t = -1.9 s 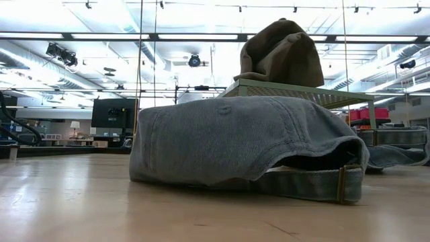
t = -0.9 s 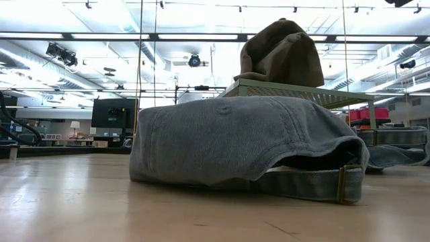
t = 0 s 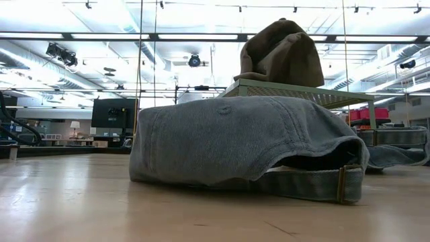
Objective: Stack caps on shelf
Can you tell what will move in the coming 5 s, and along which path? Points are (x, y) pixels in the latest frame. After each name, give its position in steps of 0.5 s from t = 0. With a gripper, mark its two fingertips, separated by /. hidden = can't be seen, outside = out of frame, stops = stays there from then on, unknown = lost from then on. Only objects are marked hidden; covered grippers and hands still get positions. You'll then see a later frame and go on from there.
tan baseball cap: hidden hidden hidden (273, 20) (268, 33) (261, 54) (266, 44) (267, 42) (264, 49) (260, 56) (261, 54)
robot's right gripper: outside outside outside outside (258, 13)/(258, 13) (264, 24)/(265, 24) (272, 17)/(272, 16) (273, 12)/(273, 11) (264, 7)/(265, 6) (253, 30)/(254, 30) (263, 23)/(263, 22)

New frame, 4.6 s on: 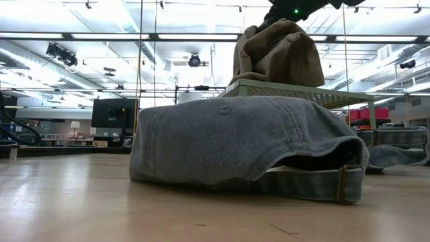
tan baseball cap: (259, 57) (262, 53) (264, 49) stops
robot's left gripper: outside outside outside outside outside outside outside outside outside (233, 24)/(240, 13) (240, 43)/(254, 27)
robot's right gripper: (256, 34)/(256, 33) (264, 18)/(265, 18) (266, 27)/(267, 27) (272, 24)/(272, 24) (279, 31)/(279, 31) (281, 25)/(280, 28) outside/(284, 1) outside (295, 11)/(295, 12) (292, 41)/(292, 41) (281, 64)/(281, 64)

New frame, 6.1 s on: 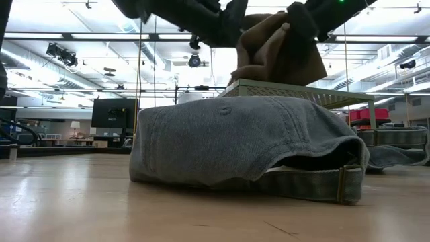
tan baseball cap: (261, 50) (253, 52) (246, 51) (242, 45) (243, 44) (245, 43) (254, 40) (265, 39) (270, 48) (272, 47) (274, 44)
tan baseball cap: (282, 59) (276, 59) (268, 59) (261, 60) (259, 59) (258, 61) (260, 65) (273, 62) (276, 73) (279, 74) (283, 72)
tan baseball cap: (271, 50) (265, 51) (258, 52) (252, 52) (251, 51) (251, 52) (257, 55) (268, 52) (273, 63) (276, 62) (279, 57)
green metal mesh shelf: (296, 118) (296, 118) (296, 118) (296, 118) (296, 118) (298, 118) (303, 119) stops
robot's left gripper: (248, 43)/(249, 43) (239, 38)/(239, 38) (242, 34)/(243, 34) (239, 39)/(239, 38) (247, 43)/(249, 41) (253, 40)/(256, 36) (277, 31)/(280, 27) (286, 26)/(288, 24) (295, 42)/(296, 40) (294, 44)/(296, 40) (291, 36)/(296, 19)
robot's right gripper: (274, 53)/(274, 53) (271, 47)/(271, 47) (277, 55)/(277, 55) (275, 54)/(275, 54) (265, 44)/(265, 44) (263, 44)/(263, 44) (266, 37)/(266, 37) (277, 34)/(277, 34) (288, 58)/(288, 58) (298, 63)/(298, 63) (307, 47)/(311, 51)

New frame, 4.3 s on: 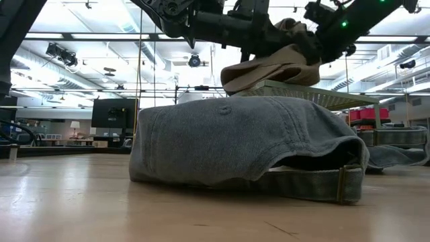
tan baseball cap: (276, 77) (284, 71) (282, 72) (282, 73) (282, 73) (284, 73) (284, 74) (286, 75) stops
tan baseball cap: (273, 66) (279, 57) (279, 58) (277, 59) (279, 58) (281, 61) (282, 62) (282, 64) stops
robot's left gripper: (294, 44)/(296, 42) (294, 38)/(298, 24) (286, 45)/(291, 33) (284, 48)/(289, 36) (284, 47)/(289, 35) (285, 45)/(290, 33) (284, 46)/(290, 34) (284, 46)/(290, 34) (284, 46)/(290, 34) (284, 46)/(290, 34) (281, 14)/(282, 9)
robot's right gripper: (297, 69)/(297, 69) (304, 56)/(307, 57) (314, 49)/(319, 53) (335, 64)/(335, 69) (324, 27)/(321, 38) (307, 6)/(306, 16) (301, 19)/(303, 26) (307, 23)/(307, 31) (315, 33)/(316, 41) (302, 32)/(304, 37) (299, 38)/(300, 39)

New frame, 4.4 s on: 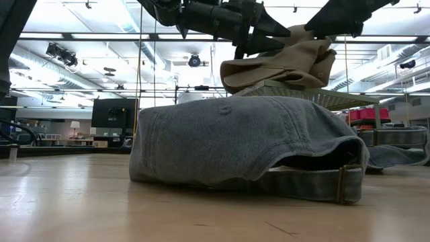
tan baseball cap: (279, 50) (279, 49) (279, 47) (279, 46) (281, 46) (283, 46) (285, 47) (285, 50) (285, 53) (286, 55) (288, 56)
tan baseball cap: (286, 75) (286, 76) (287, 78) (288, 79) (291, 79) (294, 79) (293, 79) (295, 78) stops
tan baseball cap: (282, 65) (282, 65) (283, 66) (283, 66) (285, 66) (287, 66) (289, 66) (292, 67) (292, 67) stops
robot's left gripper: (284, 46)/(290, 34) (284, 14)/(287, 7) (290, 40)/(290, 40) (289, 64)/(290, 64) (279, 63)/(279, 63) (299, 45)/(299, 45) (286, 70)/(286, 70) (283, 62)/(284, 62) (297, 39)/(298, 39) (288, 5)/(289, 5) (278, 10)/(279, 10)
robot's right gripper: (305, 29)/(308, 35) (300, 39)/(300, 39) (291, 24)/(291, 24) (290, 24)/(290, 24) (292, 27)/(292, 27) (294, 32)/(294, 33) (293, 29)/(293, 29) (296, 35)/(296, 35) (295, 40)/(295, 40) (290, 49)/(290, 51) (293, 45)/(294, 50)

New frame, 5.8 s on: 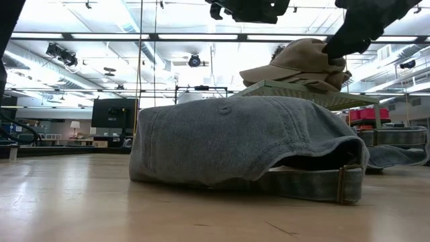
tan baseball cap: (296, 59) (294, 58) (294, 58) (294, 58) (294, 58) (293, 60) (288, 65) (288, 68) stops
tan baseball cap: (301, 82) (301, 82) (301, 82) (301, 82) (301, 82) (300, 82) (296, 83) (294, 83) stops
tan baseball cap: (298, 73) (298, 72) (298, 72) (298, 72) (298, 72) (297, 73) (293, 75) (291, 77) stops
robot's left gripper: (275, 20)/(276, 20) (272, 34)/(273, 34) (263, 17)/(264, 18) (287, 12)/(287, 12) outside (253, 54)/(253, 53) (247, 62)/(247, 62) (246, 64)/(246, 64) (253, 47)/(253, 47) (267, 59)/(267, 59) (268, 62)/(268, 62)
robot's right gripper: (322, 53)/(322, 59) (329, 50)/(329, 56) (345, 52)/(344, 60) (334, 33)/(330, 42) (325, 33)/(325, 34) (297, 52)/(297, 52) (281, 74)/(281, 74) (283, 76)/(283, 76) (313, 43)/(313, 44) (349, 72)/(349, 72) (338, 85)/(339, 85)

